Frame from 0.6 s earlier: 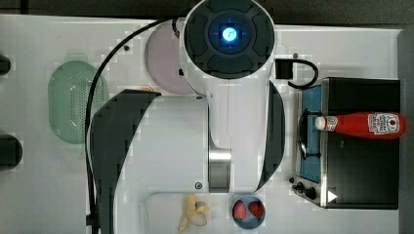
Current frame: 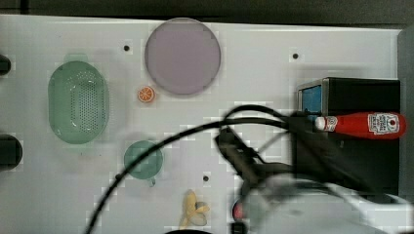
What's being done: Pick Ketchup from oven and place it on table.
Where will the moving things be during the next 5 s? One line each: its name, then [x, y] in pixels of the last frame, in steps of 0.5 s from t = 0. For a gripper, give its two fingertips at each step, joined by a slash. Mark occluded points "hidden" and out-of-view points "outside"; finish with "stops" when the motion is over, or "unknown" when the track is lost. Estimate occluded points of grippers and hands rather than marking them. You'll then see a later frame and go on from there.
red ketchup bottle: [364, 125] [364, 125] [364, 125] [364, 125] [364, 125] [363, 129] [362, 133] [323, 110] [273, 79] [202, 128] hidden
gripper: [272, 190]/[234, 145] [329, 159]/[309, 116] [365, 160]/[356, 123] [396, 143]/[394, 106] [380, 141]/[381, 106] [371, 137]/[372, 112] [372, 146]/[372, 122] [384, 125]/[381, 97] [303, 85]/[287, 53] [216, 103]/[196, 84] [218, 131]/[202, 115]

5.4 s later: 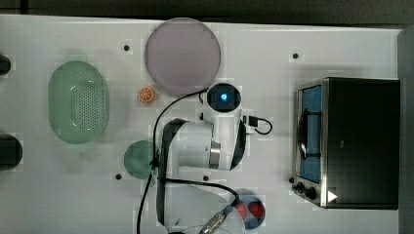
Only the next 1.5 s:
gripper: [227, 144]/[214, 129] [229, 143]/[210, 123] [233, 119]/[210, 93] [270, 99]/[232, 55]

